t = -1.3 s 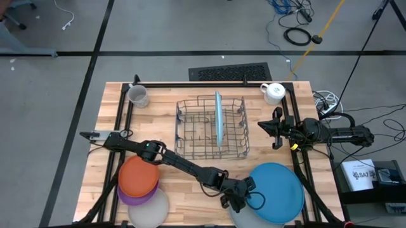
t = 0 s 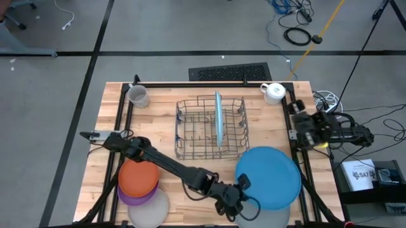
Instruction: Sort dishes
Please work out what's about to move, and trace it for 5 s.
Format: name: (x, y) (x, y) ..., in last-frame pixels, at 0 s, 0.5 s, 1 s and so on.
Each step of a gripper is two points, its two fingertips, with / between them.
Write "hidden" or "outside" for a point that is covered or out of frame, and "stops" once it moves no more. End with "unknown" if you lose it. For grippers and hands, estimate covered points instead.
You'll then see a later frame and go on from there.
large blue plate: (268, 178) (252, 156) (236, 134) (220, 111) (203, 98) (202, 108) (207, 112) (205, 111) (203, 113) (205, 115) (208, 116)
robot's left gripper: (248, 198)/(248, 198) (251, 199)/(251, 199) (243, 192)/(243, 192) (203, 151)/(203, 151) (192, 119)/(192, 119) (198, 114)/(198, 114) (204, 115)/(204, 115) (200, 116)/(200, 116) (200, 116)/(200, 116) (202, 115)/(202, 115) (205, 116)/(206, 116)
robot's right gripper: (299, 116)/(299, 116) (310, 120)/(310, 120) (309, 124)/(309, 123) (306, 124)/(306, 123) (305, 124)/(305, 124) stops

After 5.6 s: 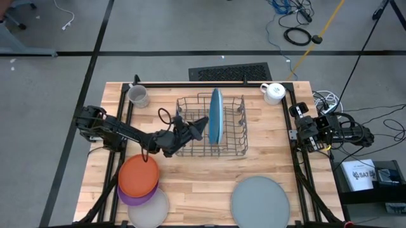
large gray plate: (260, 204) (260, 204) (260, 204) (260, 204) (260, 204) (260, 204) (261, 203) (261, 196) (267, 184) (271, 174) (266, 153)
robot's left gripper: (207, 117)/(208, 118) (209, 119)/(210, 123) (226, 162)/(224, 172) (235, 182)/(232, 188) (237, 190)/(231, 192) (236, 197)/(230, 198) (237, 200)/(231, 200) (235, 202)/(234, 202) (240, 193)/(240, 193) (247, 191)/(247, 191) (252, 183)/(252, 183)
robot's right gripper: (302, 124)/(302, 124) (302, 124)/(302, 124) (301, 124)/(301, 123) (300, 124)/(300, 123) (300, 124)/(299, 123) (299, 124)/(299, 123) (297, 123)/(297, 122) (296, 122)/(295, 121) (296, 122)/(295, 121) (312, 128)/(312, 128) (327, 137)/(326, 137)

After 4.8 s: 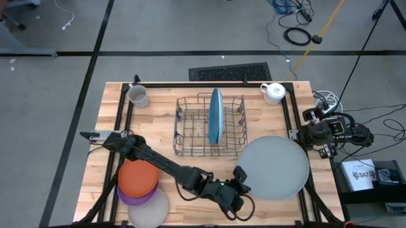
large gray plate: (273, 168) (254, 131) (235, 95) (216, 76) (198, 85) (194, 96) (200, 109) (199, 111) stops
robot's left gripper: (251, 189)/(251, 189) (252, 171)/(252, 171) (241, 148)/(241, 148) (190, 111)/(190, 111) (186, 114)/(186, 114) (190, 117)/(190, 117) (198, 121)/(198, 121) stops

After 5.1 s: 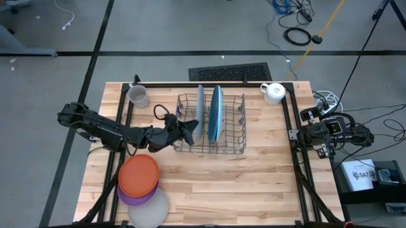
orange plate: (138, 175) (138, 175) (138, 175) (138, 175) (138, 175) (138, 175) (138, 175) (140, 176) (144, 173) (152, 167) (166, 158)
purple plate: (138, 186) (138, 186) (138, 186) (138, 186) (138, 186) (138, 186) (138, 186) (141, 186) (145, 187) stops
robot's left gripper: (198, 120)/(199, 121) (198, 119)/(202, 122) (196, 123)/(197, 131) (182, 147)/(182, 158) (167, 165)/(170, 172) (154, 158)/(153, 167) (158, 159)/(155, 166) (158, 160)/(156, 165) (155, 157)/(155, 157) (157, 145)/(157, 145) (165, 134)/(165, 134)
robot's right gripper: (323, 136)/(322, 136) (323, 136)/(322, 136) (322, 136)/(322, 136) (291, 118)/(291, 117) stops

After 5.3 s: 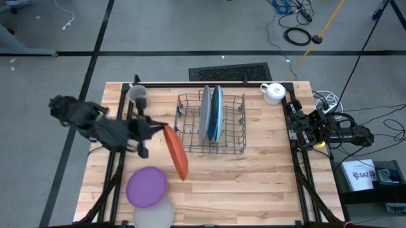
orange plate: (176, 153) (181, 139) (186, 125) (185, 111) (181, 109) (180, 101) (181, 97) (181, 95) (181, 93) (180, 97) (181, 110)
robot's left gripper: (169, 124)/(169, 124) (166, 104)/(166, 104) (177, 101)/(177, 101) (176, 92)/(176, 92) (177, 95)/(177, 95) (175, 96)/(175, 96) (174, 90)/(174, 90) stops
robot's right gripper: (290, 115)/(290, 115) (276, 114)/(276, 112) (245, 111)/(245, 99) (225, 120)/(222, 109) (209, 109)/(208, 101) (194, 115)/(190, 109) (190, 118)/(184, 116) (188, 116)/(184, 115) (187, 112)/(183, 111) (181, 121)/(178, 119) (183, 133)/(182, 129)

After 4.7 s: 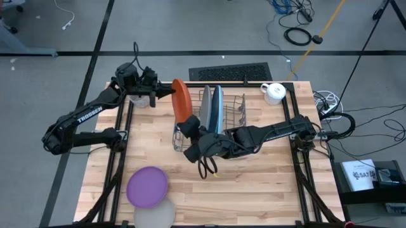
orange plate: (182, 104) (181, 114) (185, 113) (188, 108) (187, 108) (187, 107) (187, 106) (188, 106) (188, 106) (185, 107) (184, 108)
robot's left gripper: (175, 91)/(175, 91) (175, 93)/(175, 93) (182, 92)/(182, 92) (185, 87)/(185, 87) stops
robot's right gripper: (181, 127)/(179, 124) (185, 130)/(185, 123) (192, 121)/(193, 115) (197, 116)/(200, 107) (188, 104)/(194, 98) (181, 105)/(187, 100) (181, 102)/(187, 97) (183, 99)/(191, 94) (184, 99)/(192, 94) (187, 96)/(190, 94) (190, 95)/(191, 95)

